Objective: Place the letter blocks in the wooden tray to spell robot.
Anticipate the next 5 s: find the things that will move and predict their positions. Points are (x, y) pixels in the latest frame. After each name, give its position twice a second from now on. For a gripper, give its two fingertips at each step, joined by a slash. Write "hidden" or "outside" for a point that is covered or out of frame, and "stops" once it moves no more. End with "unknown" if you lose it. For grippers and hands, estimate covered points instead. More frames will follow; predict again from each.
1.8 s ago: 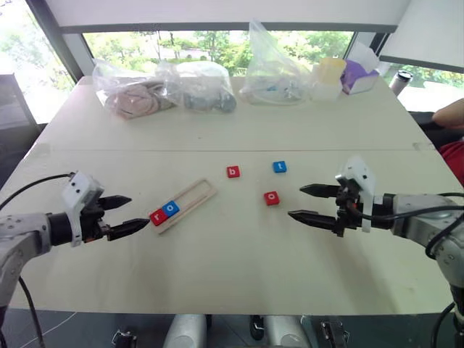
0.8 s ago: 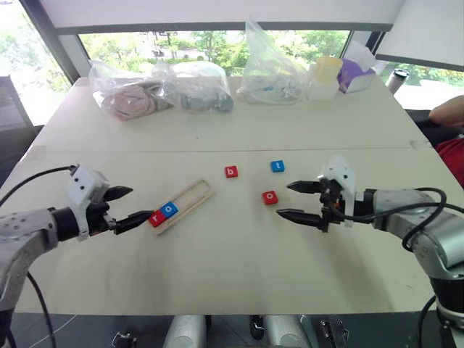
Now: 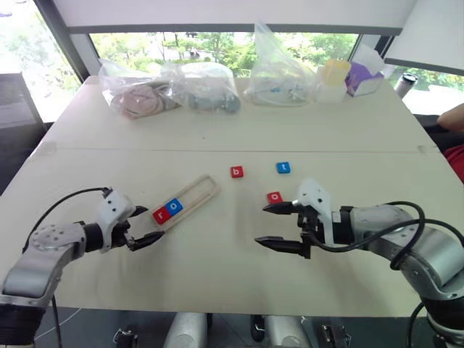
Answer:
wooden tray: (186, 204) (186, 205) (198, 207) (223, 209) (214, 209) (211, 209) stops
red letter r block: (162, 215) (162, 214) (173, 210) (197, 205) (189, 206) (186, 207) stops
blue letter o block: (174, 207) (175, 207) (187, 207) (211, 206) (203, 206) (199, 206) stops
red letter b block: (237, 172) (237, 172) (238, 172) (235, 172) (227, 172) (223, 171) (217, 171) (270, 188) (284, 202) (279, 207) (281, 208)
red letter o block: (275, 199) (275, 199) (276, 199) (273, 199) (265, 197) (261, 196) hidden (256, 195) (258, 195) stops
blue letter t block: (283, 167) (283, 167) (285, 167) (281, 167) hidden (268, 165) (264, 165) (263, 165) (265, 165) stops
left gripper: (149, 209)/(165, 233) (154, 209)/(169, 229) (168, 199)/(173, 225) (194, 195)/(191, 223) (165, 191)/(167, 220) (144, 176)/(157, 203) (144, 178)/(161, 203) (170, 179)/(181, 208) (183, 178)/(190, 209) (190, 179)/(196, 210) (184, 181)/(192, 212)
right gripper: (262, 209)/(254, 239) (262, 210)/(253, 240) (269, 211)/(260, 239) (272, 210)/(260, 236) (245, 166)/(229, 188) (227, 156)/(214, 172) (218, 166)/(213, 178) (272, 184)/(265, 194) (290, 193)/(273, 205) (288, 193)/(273, 216) (281, 194)/(276, 224)

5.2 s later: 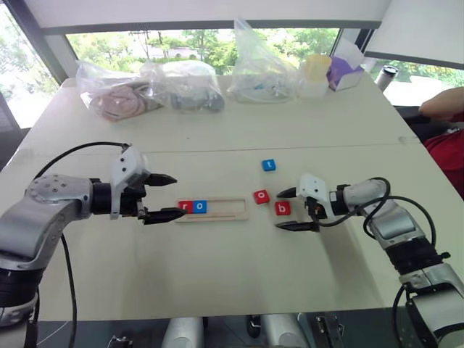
red letter b block: (283, 208) (286, 209) (254, 189) (213, 203) stops
red letter o block: (261, 196) (265, 197) (259, 196) hidden hidden (261, 196) (258, 196) (266, 197) (278, 198) (289, 199) (293, 207)
left gripper: (178, 181)/(188, 211) (176, 182)/(187, 212) (153, 191)/(165, 220) (148, 199)/(159, 228) (151, 196)/(162, 225) (153, 195)/(165, 224) (172, 167)/(188, 194) (183, 172)/(197, 199) (191, 177)/(202, 206) (199, 183)/(208, 212) (203, 183)/(210, 213)
right gripper: (276, 196)/(275, 225) (281, 199)/(280, 223) (255, 181)/(252, 195) (213, 196)/(210, 210) (213, 198)/(212, 214) (210, 185)/(209, 215) (270, 161)/(247, 178) (275, 175)/(258, 191) (284, 185)/(271, 198) (292, 195)/(283, 205) (299, 193)/(278, 206)

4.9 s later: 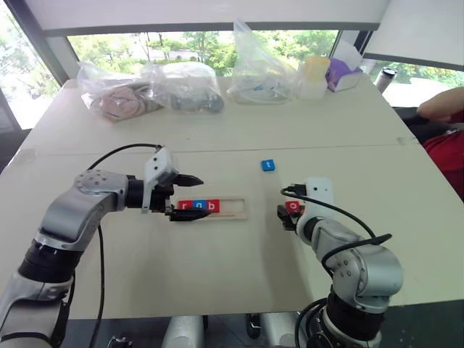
red letter o block: (293, 207) (294, 208) (290, 207) (278, 204) (233, 199) (229, 203) (226, 205) (225, 208) stops
left gripper: (204, 183)/(212, 212) (199, 185)/(204, 215) (195, 198)/(203, 231) (183, 196)/(193, 228) (154, 198)/(168, 227) (153, 197)/(167, 225) (155, 197)/(170, 224) (157, 198)/(172, 225) (158, 196)/(172, 223) (159, 194)/(174, 222) (162, 190)/(176, 218)
right gripper: (299, 198)/(278, 208) (299, 173)/(278, 199) (294, 194)/(291, 222) (283, 196)/(280, 213) (238, 192)/(235, 207) (233, 195)/(232, 211) (230, 197)/(229, 212) (228, 191)/(226, 215) (226, 176)/(223, 204) (230, 174)/(226, 201) (238, 171)/(232, 196)

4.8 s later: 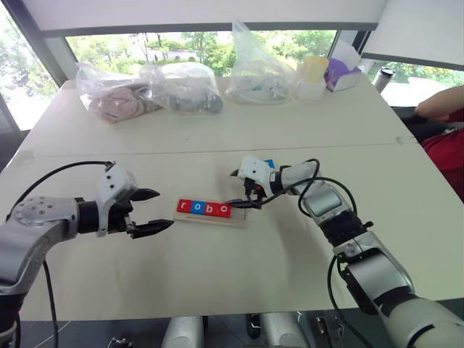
blue letter t block: (268, 165) (266, 165) (265, 165) (270, 164) (285, 177) (295, 200) (296, 200) (297, 201) (282, 196) (255, 197) (241, 213)
left gripper: (160, 194)/(175, 221) (164, 185)/(178, 213) (167, 176)/(181, 205) (174, 174)/(187, 203) (188, 176)/(198, 206) (200, 180)/(208, 211) (201, 187)/(208, 220) (202, 194)/(208, 229) (190, 197)/(196, 231) (174, 200)/(181, 232) (176, 203)/(184, 235)
right gripper: (230, 175)/(226, 202) (249, 165)/(240, 186) (269, 154)/(253, 169) (275, 155)/(262, 166) (287, 172)/(279, 182) (297, 194)/(289, 205) (297, 194)/(291, 208) (297, 193)/(293, 212) (284, 190)/(281, 204) (258, 190)/(255, 205) (244, 205)/(242, 221)

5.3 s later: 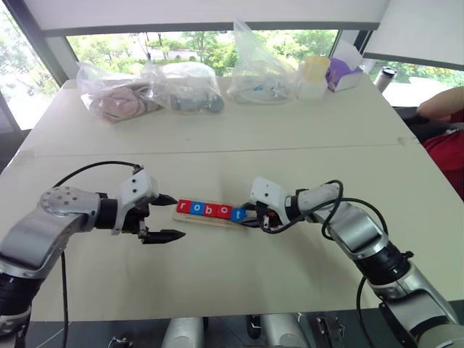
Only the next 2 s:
right gripper: (241, 207)/(239, 223) (238, 203)/(236, 220) (242, 178)/(237, 209) (248, 177)/(237, 204) (246, 177)/(236, 204)

